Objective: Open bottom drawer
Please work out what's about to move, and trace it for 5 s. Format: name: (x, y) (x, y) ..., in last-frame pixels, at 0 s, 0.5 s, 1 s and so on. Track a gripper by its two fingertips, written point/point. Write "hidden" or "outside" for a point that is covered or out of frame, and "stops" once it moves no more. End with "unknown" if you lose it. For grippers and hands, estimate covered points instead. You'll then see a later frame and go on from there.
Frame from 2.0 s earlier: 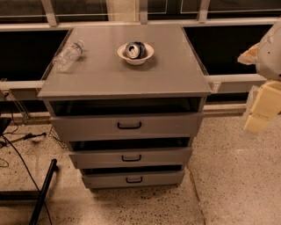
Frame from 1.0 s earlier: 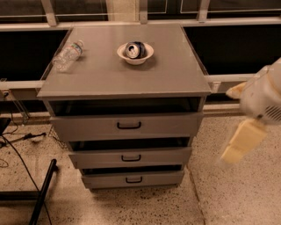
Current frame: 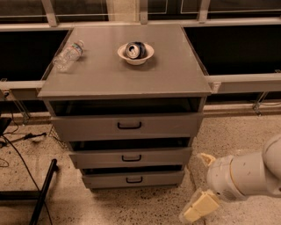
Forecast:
robot gripper with yellow fingers: (198, 155)/(183, 220) (192, 162)/(180, 222) (186, 169)/(176, 223) (181, 175)/(173, 223) (176, 177)/(169, 223) (171, 179)/(166, 223) (168, 178)/(164, 223) (166, 173)/(165, 221) (165, 171)/(164, 218) (167, 171)/(166, 214) (166, 174)/(166, 216)

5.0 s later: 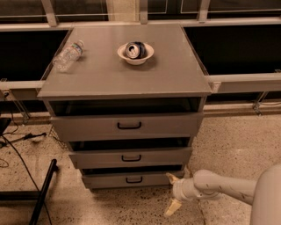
robot gripper with yellow fingers: (166, 174)/(166, 216) (165, 175)/(164, 215) (164, 176)/(162, 214) (161, 174)/(160, 212) (158, 173)/(159, 210) (158, 171)/(158, 208) (157, 168)/(158, 205) (156, 167)/(157, 203) stops

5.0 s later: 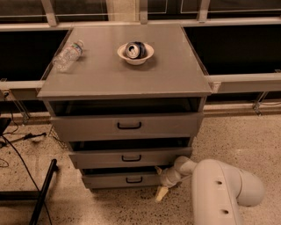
grey drawer with black handle: (133, 178) (133, 178) (133, 178) (133, 179) (133, 180) (133, 181) (133, 181) (133, 183) (133, 184) stops
labelled bottle with white cap: hidden hidden (132, 164) (132, 165) (132, 166) (132, 168) (132, 170) (132, 172) (133, 174) (133, 176) (133, 178)
robot gripper with yellow fingers: (155, 167)/(157, 202) (155, 167)/(157, 202) (155, 168)/(157, 203) (156, 170)/(157, 204) (157, 171)/(158, 206) (158, 173)/(159, 208) (159, 175)/(161, 210) (161, 177)/(163, 212) (162, 179)/(165, 214) (164, 181)/(167, 216) (166, 183)/(168, 218)

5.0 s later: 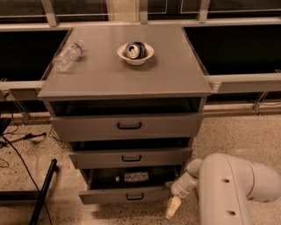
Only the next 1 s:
labelled bottle with white cap: (133, 178) (133, 180) (133, 185)
robot gripper with yellow fingers: (166, 183)/(168, 218) (167, 187)/(170, 222) (169, 192)/(171, 223)

